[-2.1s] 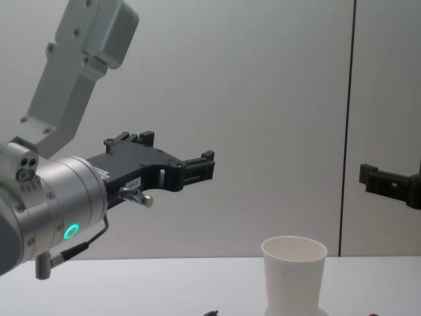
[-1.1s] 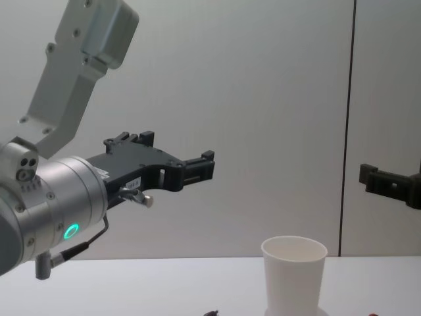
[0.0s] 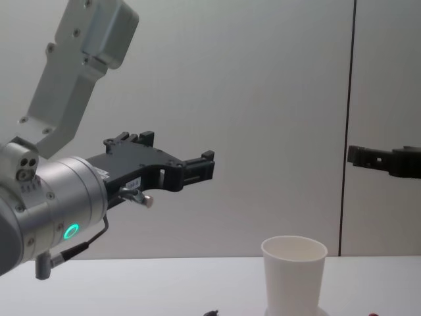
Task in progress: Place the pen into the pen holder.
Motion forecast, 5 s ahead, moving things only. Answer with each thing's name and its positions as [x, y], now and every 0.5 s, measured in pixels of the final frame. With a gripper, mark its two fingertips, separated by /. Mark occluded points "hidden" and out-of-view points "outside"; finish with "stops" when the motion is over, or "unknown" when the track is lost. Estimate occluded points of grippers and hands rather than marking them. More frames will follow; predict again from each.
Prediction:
right gripper: [352, 155]/[408, 154] [343, 188]/[392, 185] [334, 222]/[376, 215] [352, 246]/[394, 238] [370, 271]/[412, 261] [366, 282]/[407, 272] [362, 294]/[401, 282] [359, 305]/[396, 292] [359, 311]/[393, 299] [362, 315]/[387, 308] [369, 315]/[381, 315]

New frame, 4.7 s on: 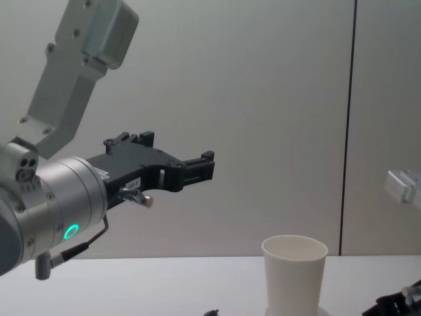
black marker with red ends: hidden [371, 315] [374, 297] [378, 278] [381, 259] [356, 228] [332, 197] [307, 166] [296, 171] [294, 182] [294, 193]
right gripper: [365, 315]/[383, 313] [372, 315]/[380, 315] [366, 287]/[373, 285] [360, 258]/[367, 255] [353, 229]/[360, 224] [332, 198]/[341, 193] [311, 167]/[321, 162] [289, 136]/[301, 131] [281, 142]/[293, 136] [280, 153]/[291, 147] [282, 164]/[293, 158]

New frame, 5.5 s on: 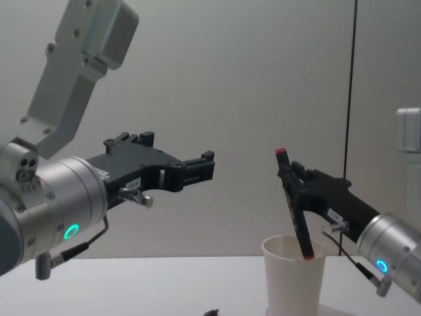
black marker with red ends: [295, 203] [291, 241] [287, 263] stops
left gripper: [149, 140]/[209, 162] [149, 140]/[209, 162] [149, 140]/[209, 162] [149, 140]/[209, 162] [149, 140]/[209, 162] [149, 140]/[209, 162] [149, 140]/[209, 162] [149, 140]/[209, 162] [148, 145]/[209, 166] [143, 169]/[203, 188] [134, 214]/[192, 229]
right gripper: [284, 175]/[295, 169] [276, 181]/[300, 175] [272, 176]/[311, 170] [283, 161]/[326, 158] [310, 160]/[353, 159] [345, 176]/[389, 175] [375, 201]/[420, 199] [395, 224]/[420, 222] [401, 231]/[420, 229] [403, 233]/[420, 231] [404, 234]/[420, 232]

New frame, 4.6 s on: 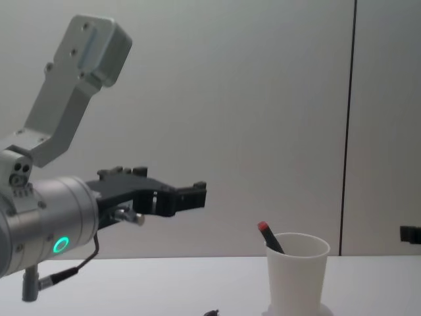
black and silver ballpoint pen: [210, 314] [210, 314] [210, 314] [210, 314] [210, 314] [210, 314] [210, 314] [210, 314] [212, 314] [207, 314] [187, 300]
left gripper: [141, 175]/[201, 193] [132, 223]/[190, 238] [132, 266]/[187, 282] [139, 291]/[192, 306] [147, 308]/[198, 315] [157, 315]/[206, 315] [167, 315]/[211, 315] [173, 315]/[209, 315] [180, 315]/[201, 315] [180, 315]/[186, 315] [164, 306]/[171, 308]

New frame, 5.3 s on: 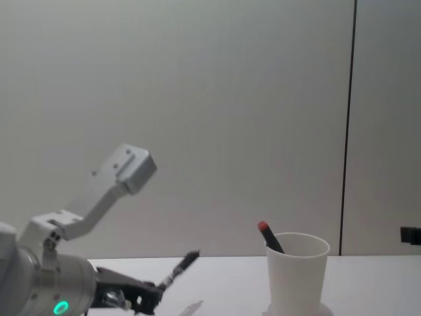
black and silver ballpoint pen: [169, 280] [162, 238] [202, 218] [242, 198] [281, 184] [317, 190] [353, 197] [370, 200] [373, 201] stops
left gripper: [151, 292]/[158, 296] [141, 251]/[149, 255] [178, 233]/[187, 238] [215, 216]/[225, 220] [252, 203]/[262, 208] [285, 210]/[297, 216] [319, 217]/[332, 223] [335, 220]/[348, 226] [337, 222]/[351, 227] stops
right gripper: [404, 235]/[420, 233] [404, 235]/[420, 233] [404, 235]/[420, 233] [404, 235]/[420, 233] [404, 235]/[420, 233] [404, 235]/[420, 233] [404, 235]/[420, 233] [408, 229]/[420, 227] [414, 218]/[420, 216] [420, 208]/[420, 205] outside

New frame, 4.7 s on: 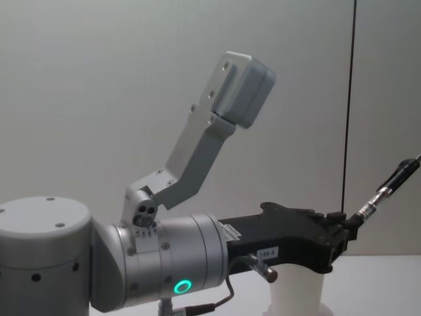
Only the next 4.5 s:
right gripper: outside outside outside outside [420, 208]/[417, 163] [420, 210]/[410, 162] [419, 206]/[405, 156] [415, 200]/[400, 151] [407, 195]/[395, 159] [405, 184]/[401, 169]

